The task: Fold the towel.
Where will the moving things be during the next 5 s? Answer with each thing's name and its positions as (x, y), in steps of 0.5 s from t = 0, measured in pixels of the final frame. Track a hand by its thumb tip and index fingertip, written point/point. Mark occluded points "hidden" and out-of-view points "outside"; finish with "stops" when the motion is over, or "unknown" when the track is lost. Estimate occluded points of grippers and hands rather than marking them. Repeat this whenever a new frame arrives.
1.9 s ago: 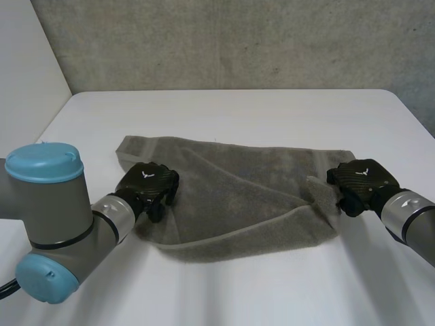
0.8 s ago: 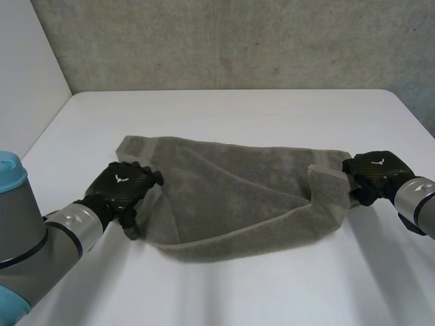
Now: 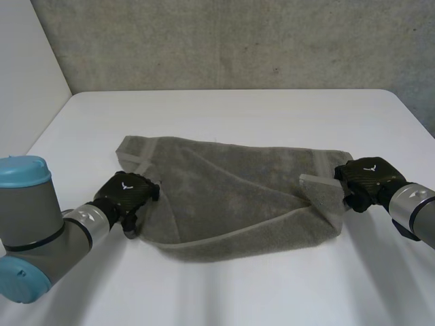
grey towel: (235, 197) (235, 196) (237, 191) (236, 180) (227, 194) (221, 202) (221, 199) (221, 191) (224, 102) (217, 175) (194, 31)
left robot hand: (131, 236)/(156, 199) (136, 223)/(151, 201) (137, 203)/(150, 185) (123, 167)/(135, 150) (109, 196)/(118, 178) (103, 211)/(111, 192) (104, 200)/(112, 181) (100, 187)/(108, 168) (37, 68)/(49, 37) (92, 117)/(99, 101) outside
right robot hand: (347, 201)/(338, 179) (347, 203)/(338, 181) (349, 198)/(339, 176) (356, 172)/(346, 149) (357, 208)/(342, 184) (350, 232)/(329, 202) (334, 223)/(312, 186) (326, 185)/(311, 159) (406, 17)/(391, 0) (350, 110)/(333, 89) outside

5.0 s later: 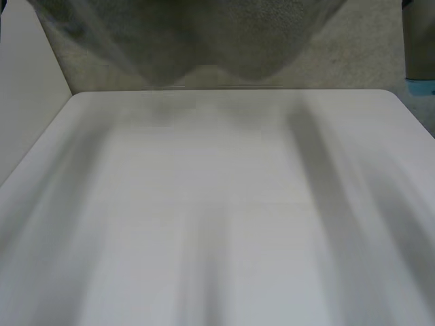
grey towel: (194, 31) (203, 100) (213, 157) (219, 166) (218, 180) (223, 182) (224, 180) (224, 180) (224, 180) (268, 185) (257, 185)
left robot hand: outside outside (102, 195)/(113, 177) (83, 194)/(95, 173) (84, 182)/(96, 161) (114, 170)/(126, 139) (125, 177)/(141, 120) (132, 190)/(148, 127) (131, 192)/(146, 128) (129, 187)/(143, 120) (129, 171)/(142, 100)
right robot hand: outside outside (336, 172)/(321, 148) (366, 170)/(351, 148) (364, 163)/(346, 144) (346, 164)/(330, 134) (341, 178)/(324, 135) (341, 219)/(326, 187) (345, 213)/(335, 188) (417, 187)/(409, 164) (246, 162)/(232, 143)

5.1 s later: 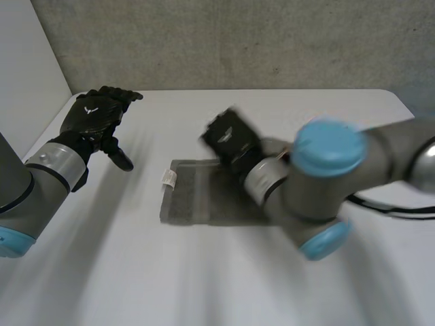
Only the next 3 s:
grey towel: (255, 185) (238, 189) (239, 189) (234, 189) (218, 193) stops
left robot hand: (129, 168)/(141, 97) (150, 172)/(164, 102) (187, 201)/(206, 139) (174, 208)/(188, 145) (144, 180)/(153, 112) (190, 195)/(199, 128) (192, 209)/(203, 145)
right robot hand: (219, 158)/(203, 139) (226, 190)/(203, 158) (310, 219)/(291, 172) (278, 210)/(265, 187) (201, 226)/(179, 200) (249, 197)/(225, 139) (248, 209)/(226, 156)

